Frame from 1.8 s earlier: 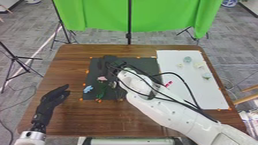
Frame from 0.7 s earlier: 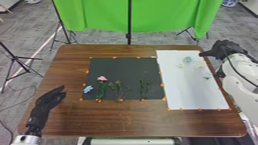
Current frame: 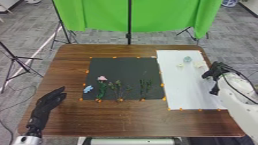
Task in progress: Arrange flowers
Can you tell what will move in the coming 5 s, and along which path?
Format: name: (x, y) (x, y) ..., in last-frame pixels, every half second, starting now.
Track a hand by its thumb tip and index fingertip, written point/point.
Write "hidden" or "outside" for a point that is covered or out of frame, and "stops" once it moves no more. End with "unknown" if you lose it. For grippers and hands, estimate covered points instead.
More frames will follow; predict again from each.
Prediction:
pale blue flower head: (207, 76) (203, 70) (157, 49) (126, 60) (107, 71) (107, 79) (110, 80) (111, 81) (113, 80) stops
right robot hand: (202, 77)/(207, 74) (201, 70)/(203, 67) (157, 51)/(158, 46) (127, 62)/(127, 58) (109, 73)/(107, 69) (109, 80)/(106, 75) (111, 81)/(109, 77) (113, 81)/(110, 78) (119, 78)/(117, 75) (146, 69)/(147, 65) (172, 59)/(177, 54)

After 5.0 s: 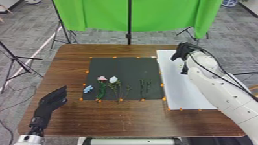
small cream flower head: (180, 65) (179, 66) (176, 61) (161, 58) (140, 56) (126, 67) (124, 72) (124, 79) (123, 83) stops
right robot hand: (172, 59)/(177, 54) (177, 66)/(179, 61) (176, 63)/(177, 59) (161, 58)/(163, 56) (140, 57)/(142, 54) (127, 68)/(129, 64) (125, 73)/(126, 69) (125, 79)/(124, 75) (125, 82)/(123, 79) (124, 83)/(123, 81) (116, 82)/(122, 80)

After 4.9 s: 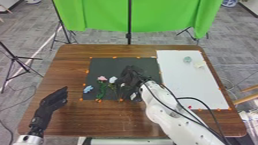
large cream flower head: (198, 64) (198, 64) (198, 64) (198, 64) (198, 64) (198, 64) (198, 64) (196, 66) (194, 59) (160, 57) (147, 64)
left robot hand: (67, 101)/(67, 87) (67, 101)/(67, 87) (67, 101)/(67, 87) (67, 101)/(67, 87) (67, 101)/(67, 87) (67, 103)/(66, 88) (67, 105)/(65, 88) (68, 105)/(66, 88) (67, 104)/(65, 88) (64, 100)/(63, 84) (65, 99)/(64, 84)
right robot hand: (116, 82)/(122, 81) (117, 80)/(123, 80) (117, 79)/(123, 77) (117, 77)/(123, 72) (131, 72)/(136, 67) (161, 68)/(166, 63) (191, 64)/(197, 60) (196, 67)/(199, 63) (195, 60)/(198, 56) (161, 58)/(163, 54) (149, 65)/(151, 60)

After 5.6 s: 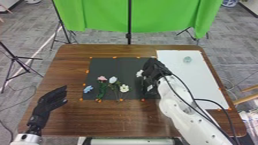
large cream flower head: (141, 74) (144, 77) stops
teal flower head: (187, 60) (187, 60) (187, 60) (187, 60) (187, 60) (187, 60) (185, 60) (180, 57) (161, 67) (155, 79) (153, 85)
left robot hand: (67, 101)/(67, 86) (68, 102)/(68, 87) (69, 102)/(69, 87) (69, 102)/(69, 87) (69, 103)/(70, 88) (70, 103)/(70, 88) stops
right robot hand: (142, 75)/(144, 70) (142, 76)/(146, 72) (139, 77)/(144, 71) (143, 70)/(149, 64) (164, 63)/(172, 57) (178, 59)/(186, 54) (181, 61)/(185, 57) (179, 58)/(182, 54) (162, 68)/(163, 64) (156, 81)/(158, 76) (152, 83)/(157, 79)

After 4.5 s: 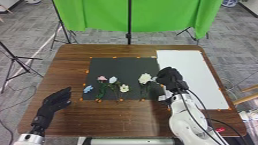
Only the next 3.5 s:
teal flower head: (155, 79) (153, 85) (153, 87) stops
left robot hand: (71, 101)/(71, 87) (71, 101)/(71, 86) (72, 99)/(72, 85) (72, 97)/(73, 83) (75, 91)/(77, 76) (79, 85)/(81, 68) (78, 83)/(82, 68) (79, 82)/(82, 67)
right robot hand: (156, 81)/(158, 76) (152, 83)/(157, 79) (158, 78)/(159, 70) (164, 72)/(160, 62) (174, 76)/(170, 67) (186, 82)/(182, 75) (185, 84)/(181, 78) (182, 85)/(177, 77)

